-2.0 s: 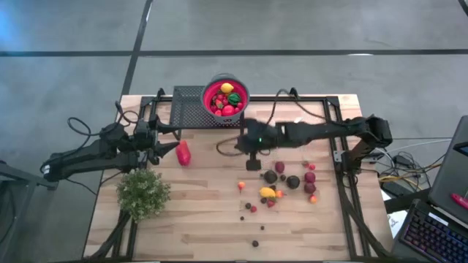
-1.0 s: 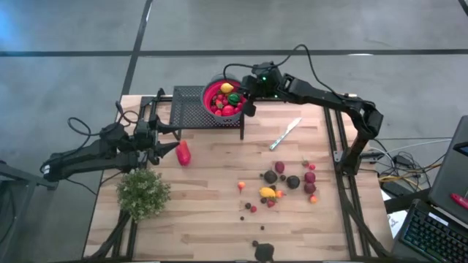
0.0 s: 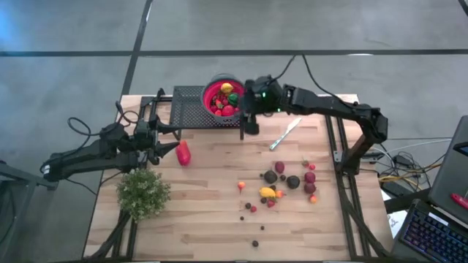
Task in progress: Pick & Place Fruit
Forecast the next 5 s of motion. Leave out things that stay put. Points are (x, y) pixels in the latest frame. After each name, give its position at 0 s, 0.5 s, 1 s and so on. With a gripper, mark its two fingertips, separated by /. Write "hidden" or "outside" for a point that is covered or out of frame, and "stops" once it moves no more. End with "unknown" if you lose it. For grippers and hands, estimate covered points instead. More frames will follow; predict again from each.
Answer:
yellow-red cherry: (241, 186) (241, 186) (241, 186) (241, 186) hidden hidden hidden hidden hidden (229, 122) (235, 94)
robot's right gripper: (233, 116)/(233, 105) (236, 164)/(232, 154) (241, 175)/(236, 165) (242, 185)/(234, 174) (244, 192)/(235, 182) (245, 193)/(237, 185) (244, 190)/(239, 185) (244, 190)/(241, 186) (237, 181)/(234, 176) (229, 125)/(228, 119) (234, 94)/(235, 89)

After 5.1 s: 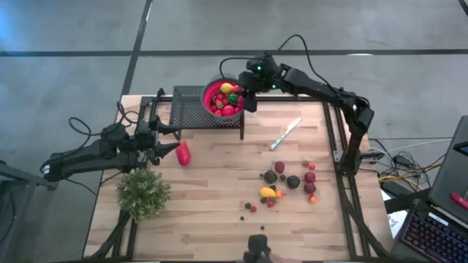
robot's right gripper: (235, 92)/(236, 87) (237, 90)/(238, 81) (234, 111)/(234, 99) (235, 152)/(231, 141) (241, 188)/(234, 178) (244, 209)/(238, 200) (245, 214)/(239, 205) (245, 216)/(241, 208) (247, 213)/(243, 206) (247, 210)/(245, 206) (246, 208)/(246, 208)

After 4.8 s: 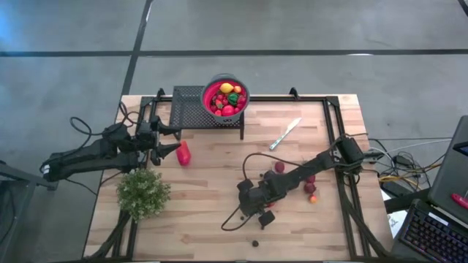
robot's right gripper: (246, 208)/(246, 207) (246, 204)/(246, 204) (240, 178)/(240, 178) (234, 121)/(234, 121) (227, 96)/(227, 96) (231, 92)/(231, 92) (230, 93)/(232, 87) (222, 121)/(222, 108) (232, 183)/(226, 172) (246, 224)/(237, 213) (248, 228)/(241, 219)

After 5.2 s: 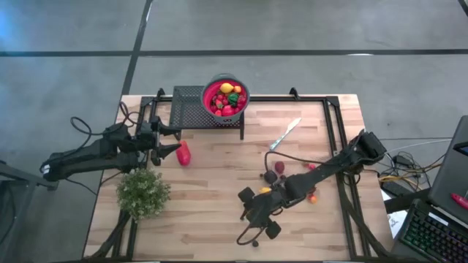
robot's right gripper: (247, 228)/(241, 220) (243, 227)/(238, 220) (242, 225)/(237, 218) (241, 223)/(239, 219) (241, 221)/(240, 219) (234, 204)/(232, 202) (229, 136)/(229, 133) (235, 105)/(235, 103) (235, 105)/(237, 98) (232, 133)/(231, 122) (247, 191)/(242, 183)

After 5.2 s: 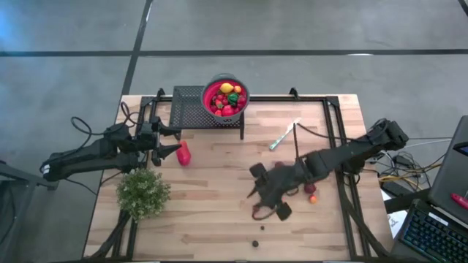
robot's right gripper: (253, 205)/(248, 197) (255, 229)/(250, 221) (250, 240)/(247, 233) (245, 242)/(243, 233) (247, 241)/(246, 234) (248, 241)/(247, 233) (250, 242)/(249, 234) (247, 242)/(246, 236) (263, 260)/(257, 251) (256, 257)/(249, 247) (254, 254)/(250, 245)

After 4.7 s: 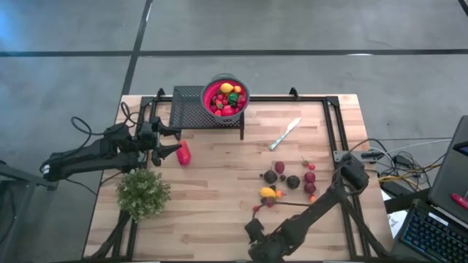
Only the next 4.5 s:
blackberry: hidden hidden hidden hidden hidden (232, 107) (229, 91) (218, 97) (214, 99) (214, 99)
robot's right gripper: (255, 255)/(249, 245) (254, 253)/(250, 246) (254, 252)/(250, 246) (247, 237)/(244, 231) (230, 174)/(228, 167) (231, 101)/(232, 95) (230, 93)/(231, 87) (230, 90)/(233, 81) (230, 114)/(231, 101) (244, 168)/(241, 156)

